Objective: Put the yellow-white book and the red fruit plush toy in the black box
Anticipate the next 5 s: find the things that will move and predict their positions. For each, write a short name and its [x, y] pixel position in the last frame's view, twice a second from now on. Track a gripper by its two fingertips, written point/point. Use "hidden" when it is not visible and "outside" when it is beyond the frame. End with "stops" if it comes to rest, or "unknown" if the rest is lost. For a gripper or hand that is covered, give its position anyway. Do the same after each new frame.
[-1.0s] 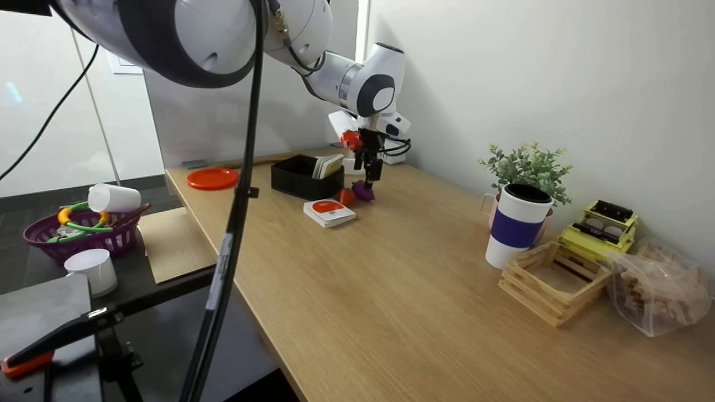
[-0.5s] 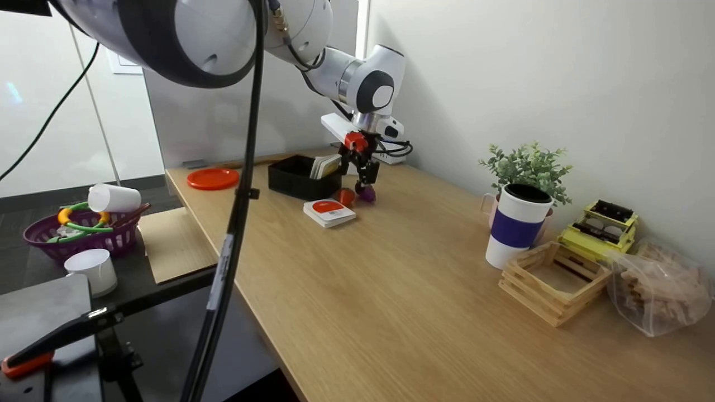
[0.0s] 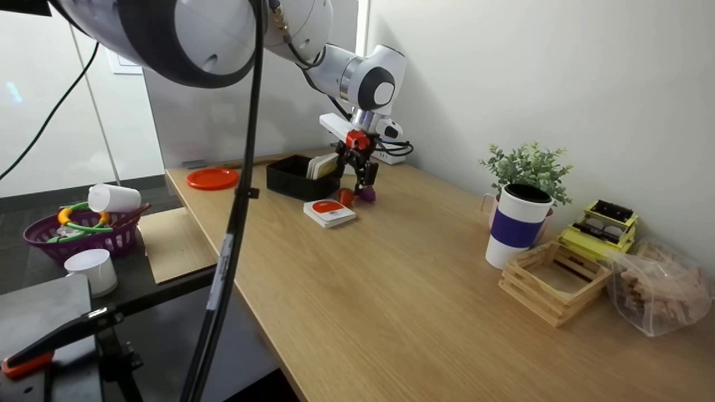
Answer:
red fruit plush toy: [346, 198] [346, 198] [346, 198] [346, 198] [346, 198] [346, 198] [349, 199] [352, 193] [355, 187] [358, 181] [363, 166]
purple plush toy: [365, 193] [366, 193] [366, 193] [366, 193] [364, 191] [364, 191] [365, 192] [367, 191] [369, 191] [371, 190] [388, 195]
gripper: [356, 195]/[338, 179] [354, 202]/[334, 188] [354, 205]/[333, 192] [357, 205]/[334, 192] [363, 203]/[339, 190] [367, 202]/[342, 190] [363, 203]/[345, 194] [360, 200]/[348, 194] [362, 199]/[349, 192] [369, 184]/[356, 178] [373, 165]/[360, 162]

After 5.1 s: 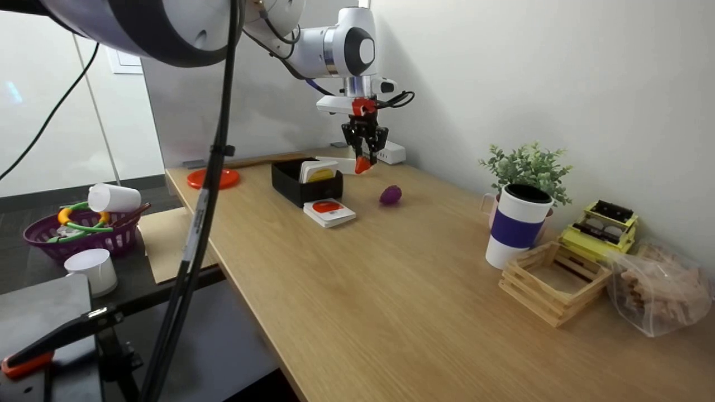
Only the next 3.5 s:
red fruit plush toy: [363, 164] [362, 161] [354, 156] [339, 150] [316, 152] [307, 165] [307, 177] [303, 184]
gripper: [373, 163]/[360, 160] [372, 159]/[360, 157] [365, 155]/[352, 152] [351, 148]/[339, 144] [325, 151]/[313, 147] [317, 169]/[306, 163] [321, 180]/[308, 174] [324, 183]/[299, 172]

